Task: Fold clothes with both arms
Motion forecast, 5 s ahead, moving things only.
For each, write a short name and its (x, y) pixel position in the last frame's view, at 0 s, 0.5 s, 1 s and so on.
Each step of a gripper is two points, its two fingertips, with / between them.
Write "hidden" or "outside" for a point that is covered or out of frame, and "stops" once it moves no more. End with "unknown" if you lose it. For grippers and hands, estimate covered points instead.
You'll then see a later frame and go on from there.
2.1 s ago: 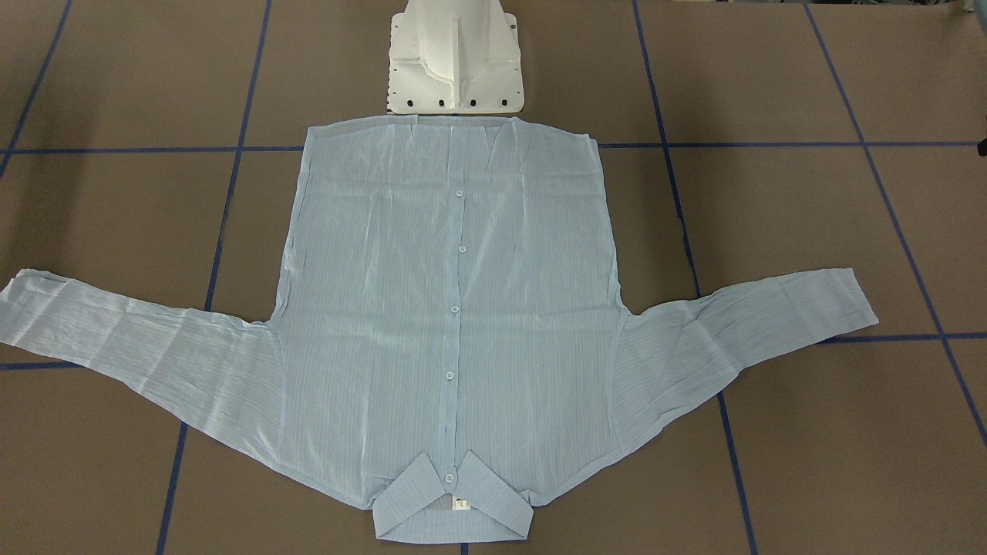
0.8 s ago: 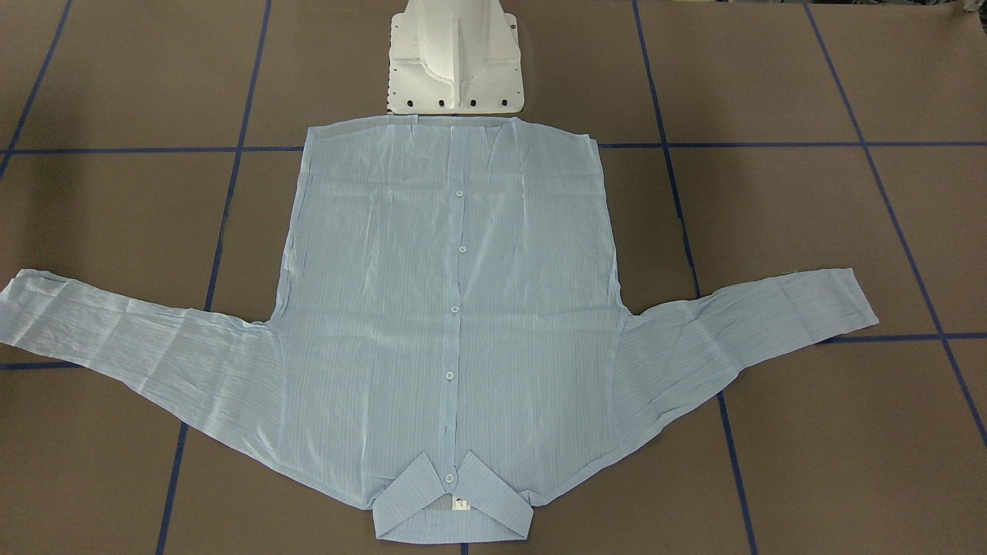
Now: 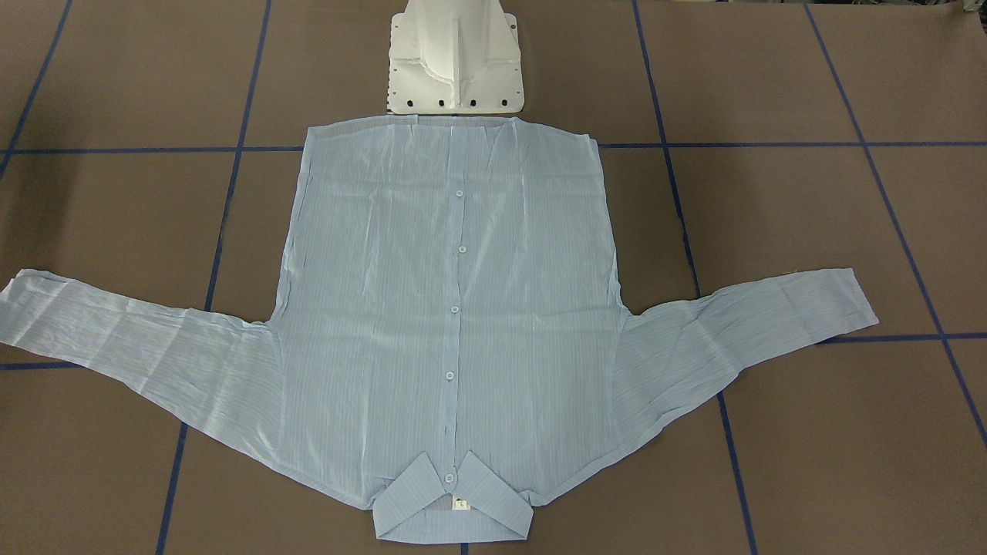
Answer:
light blue button-up shirt: (440, 322) (440, 322) (440, 322) (440, 322) (440, 322) (440, 322) (440, 323) (449, 323) (462, 322) (468, 322) (473, 321)
robot's right gripper: outside outside outside outside (4, 325)/outside (3, 326)/outside outside (30, 342)/(29, 342) (247, 333)/(246, 333) (407, 352)/(407, 352) (510, 347)/(510, 347)

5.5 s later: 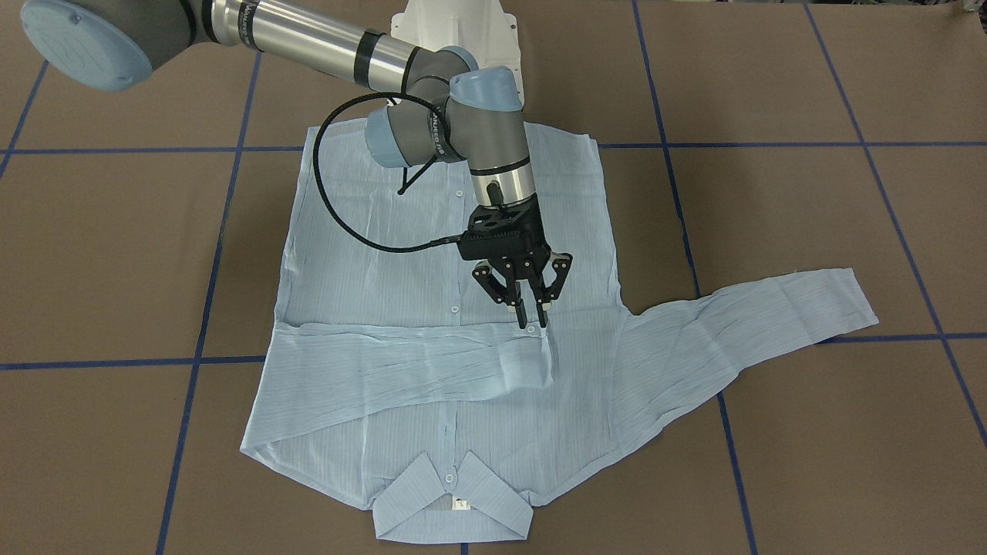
robot's left gripper: outside outside outside/(950, 213) (937, 275)/(888, 261) (877, 281)/(844, 273) (863, 279)/(834, 272) (859, 279)/(830, 271) (853, 279)/(827, 273) (842, 275)/(840, 274) (828, 263)/(827, 263) (767, 258)/(767, 257)
robot's right gripper: (543, 327)/(525, 328) (541, 338)/(481, 332) (345, 363)/(273, 358) (60, 310)/outside outside outside stops

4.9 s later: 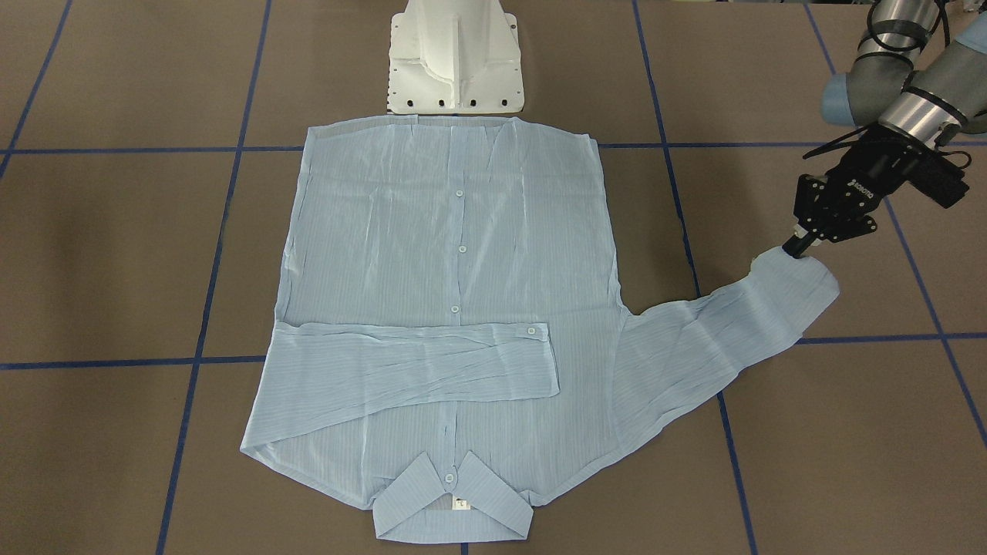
light blue button-up shirt: (475, 319) (456, 320) (448, 321) stops
robot's left gripper: (787, 256)/(787, 255) (609, 270)/(609, 270) (453, 279)/(453, 278) (419, 273)/(418, 273) (403, 270)/(385, 264) (476, 244)/(424, 223) (545, 182)/(492, 161) (594, 163)/(544, 152) (594, 145)/(550, 141) (602, 155)/(572, 153) (603, 155)/(575, 154)
robot's right gripper: outside outside outside outside outside (1, 243)/outside (154, 181)/(96, 183) (256, 151)/(206, 149) (273, 143)/(223, 141) stops

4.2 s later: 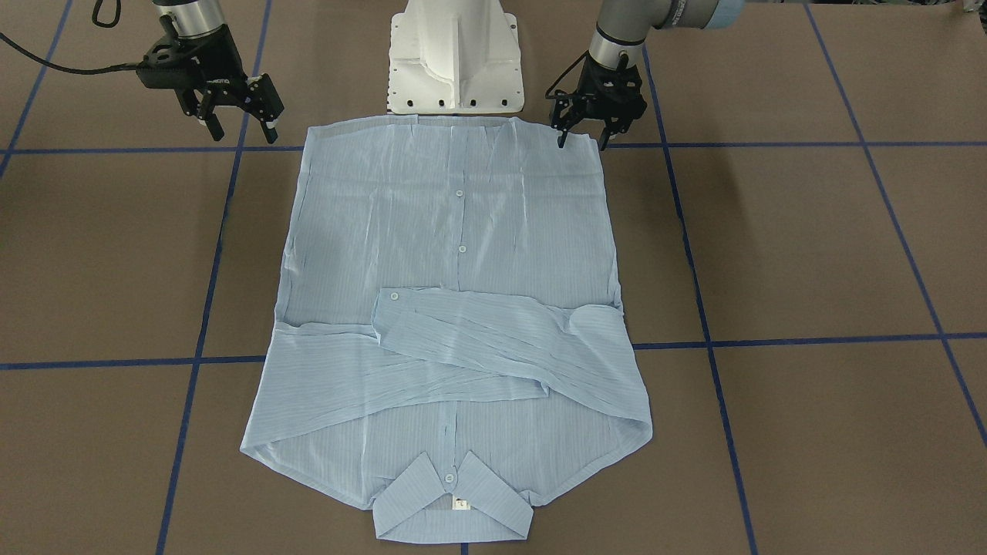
robot's left gripper: (600, 149)/(559, 146) (603, 156)/(575, 155) (601, 153)/(574, 152) (595, 150)/(575, 149) (587, 149)/(584, 149) (580, 140)/(580, 140) stops
robot's right gripper: (273, 143)/(224, 141) (274, 143)/(225, 141) (275, 143)/(225, 141) (275, 143)/(226, 141) (277, 142)/(228, 140) (280, 140)/(231, 138) (297, 130)/(254, 127) (301, 132)/(273, 130) (321, 138)/(301, 137) stops

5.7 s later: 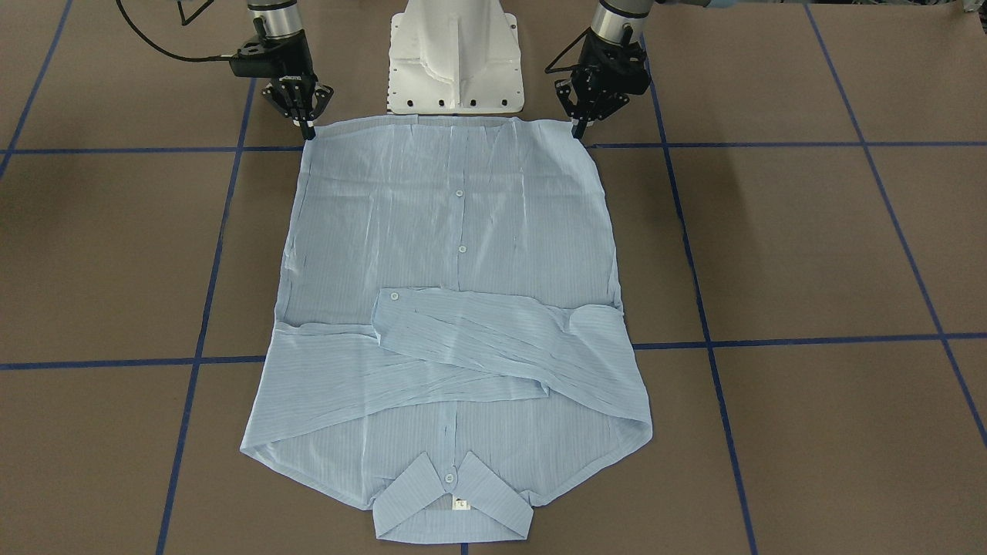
light blue button-up shirt: (447, 319) (445, 276) (444, 232) (443, 226) (443, 260) (444, 292) (444, 302) stops
robot's left gripper: (575, 137)/(575, 137) (572, 112)/(572, 112) (593, 18)/(593, 18) (586, 46)/(586, 46) (609, 142)/(609, 142) (622, 219)/(622, 219) (612, 307)/(612, 307) (624, 334)/(624, 334) (633, 341)/(633, 341) (635, 344)/(634, 344) (657, 309)/(615, 302)
robot's right gripper: (312, 140)/(312, 140) (305, 111)/(305, 111) (274, 20)/(274, 20) (273, 43)/(273, 43) (275, 114)/(275, 114) (261, 208)/(260, 208) (246, 308)/(246, 308) (244, 352)/(244, 351) (261, 354)/(260, 353) (274, 352)/(258, 347) (290, 351)/(235, 336)

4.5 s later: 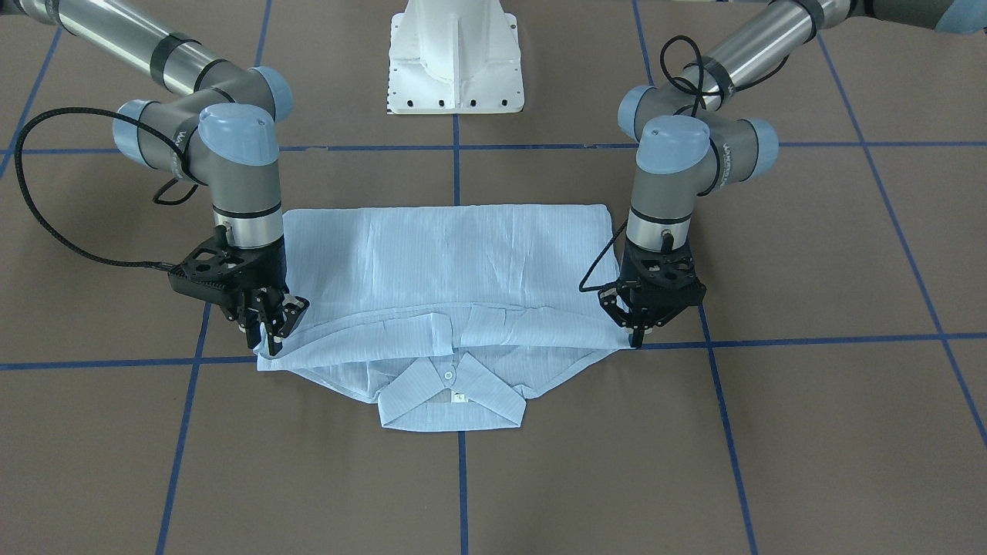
light blue button-up shirt: (446, 302) (446, 302) (446, 302) (446, 302) (447, 303) (459, 309) (485, 329) (518, 355) (551, 381) (564, 392) (564, 392)
robot's left gripper: (635, 344)/(634, 344) (656, 311)/(615, 304) (642, 242)/(591, 233) (614, 212)/(573, 206) (589, 210)/(579, 208) (603, 225)/(602, 225) (692, 300)/(691, 300) (719, 425)/(719, 425) (744, 498)/(742, 498) (758, 465)/(711, 460) (735, 439)/(674, 431)
robot's right gripper: (274, 352)/(259, 348) (289, 351)/(236, 336) (289, 345)/(232, 332) (286, 345)/(229, 332) (287, 345)/(230, 332) (291, 343)/(235, 330) (303, 337)/(247, 325) (326, 324)/(272, 314) (352, 312)/(297, 304) (414, 333)/(363, 317) (448, 357)/(404, 336)

